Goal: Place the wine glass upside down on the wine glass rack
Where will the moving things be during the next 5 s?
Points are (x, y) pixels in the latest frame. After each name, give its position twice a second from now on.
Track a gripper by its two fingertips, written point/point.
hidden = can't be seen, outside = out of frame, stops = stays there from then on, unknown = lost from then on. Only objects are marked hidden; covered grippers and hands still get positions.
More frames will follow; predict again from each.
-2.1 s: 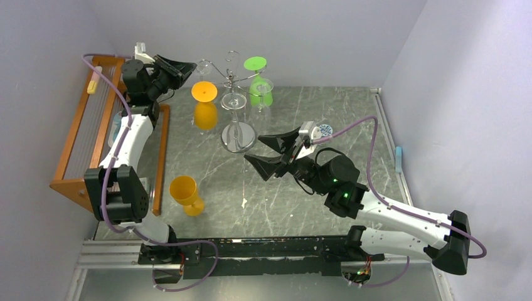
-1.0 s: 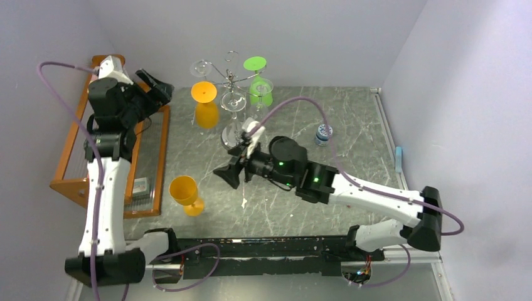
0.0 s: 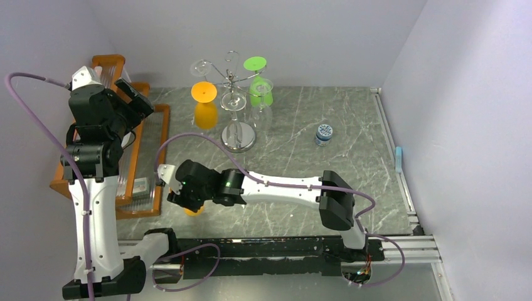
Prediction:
orange wine glass: (186, 195) (201, 187) (211, 170) (208, 148) (203, 146) (199, 146) (196, 146) (194, 145) (186, 139) (164, 120) (178, 117)
robot's left gripper: (124, 118)/(147, 101) (141, 121)/(161, 105) (169, 139)/(183, 120) (185, 160)/(190, 138) (193, 150)/(192, 139) (189, 148)/(188, 139) (188, 146)/(187, 140) (182, 140)/(182, 139) (171, 125)/(171, 124) (151, 98)/(153, 98) (177, 97)/(178, 97)
robot's right gripper: (181, 206)/(184, 196) (193, 201)/(193, 201) (208, 174)/(208, 174) (205, 159)/(205, 159) (198, 160)/(198, 160) (195, 160)/(195, 160) (193, 162)/(193, 162) (191, 171)/(196, 161) (201, 176)/(210, 157) (204, 140)/(215, 126) (209, 118)/(214, 115)

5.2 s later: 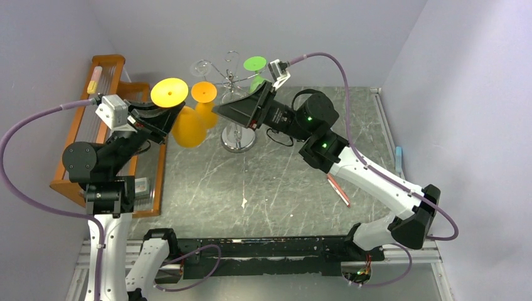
orange wine glass: (182, 116) (187, 121) (190, 122) (190, 119) (190, 119) (185, 124) (166, 115) (165, 79) (186, 42) (207, 38) (217, 48)
robot's left gripper: (181, 98)/(182, 99) (189, 105)/(190, 107) (195, 113)/(196, 114) (187, 112)/(201, 126) (177, 125)/(190, 126) (185, 122)/(185, 121) (160, 111)/(160, 110) (164, 68)/(164, 67) (185, 34)/(185, 34) (211, 31)/(211, 31) (217, 38)/(217, 38)
robot's right gripper: (213, 108)/(215, 109) (201, 101)/(201, 105) (193, 107)/(194, 109) (194, 111)/(194, 111) (196, 116)/(196, 116) (198, 122)/(198, 122) (200, 118)/(207, 122) (226, 114)/(233, 111) (241, 113)/(249, 107) (244, 114)/(252, 107) (246, 117)/(254, 110)

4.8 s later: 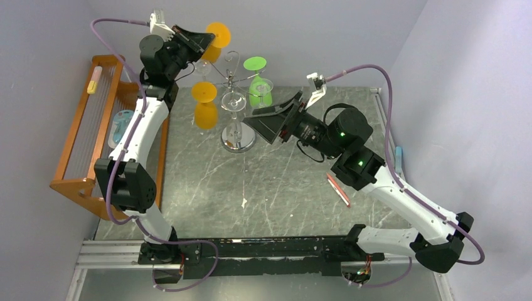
orange wine glass: (214, 42) (219, 54) (223, 63) (229, 67) (233, 64) (233, 61) (229, 66) (229, 63) (224, 61) (224, 67) (226, 71)
robot's left gripper: (214, 35)/(214, 35) (221, 44)/(221, 43) (224, 52)/(224, 52) (230, 53)/(230, 53) (236, 49)/(236, 49) (233, 47)/(233, 46) (230, 50)/(230, 50) (230, 46)/(230, 46) (227, 45)/(227, 45) (218, 50)/(221, 46) (209, 53)/(212, 50)
robot's right gripper: (245, 118)/(253, 111) (248, 117)/(256, 110) (250, 116)/(257, 110) (250, 116)/(257, 110) (252, 116)/(259, 110) (255, 113)/(263, 108) (256, 113)/(263, 107) (256, 113)/(263, 107) (259, 112)/(266, 107) stops

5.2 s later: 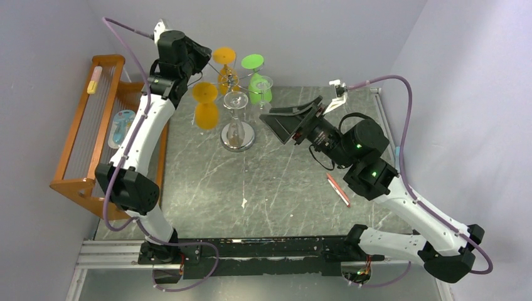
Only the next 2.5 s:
robot's left gripper: (205, 54)/(209, 50) (155, 82)/(179, 73) (133, 129)/(163, 120) (123, 150)/(155, 142) (128, 152)/(159, 144) (128, 151)/(160, 143)
robot's right gripper: (262, 114)/(270, 109) (288, 126)/(313, 124) (325, 129)/(354, 132) (328, 135)/(358, 134) (322, 136)/(352, 135) (317, 135)/(347, 133)

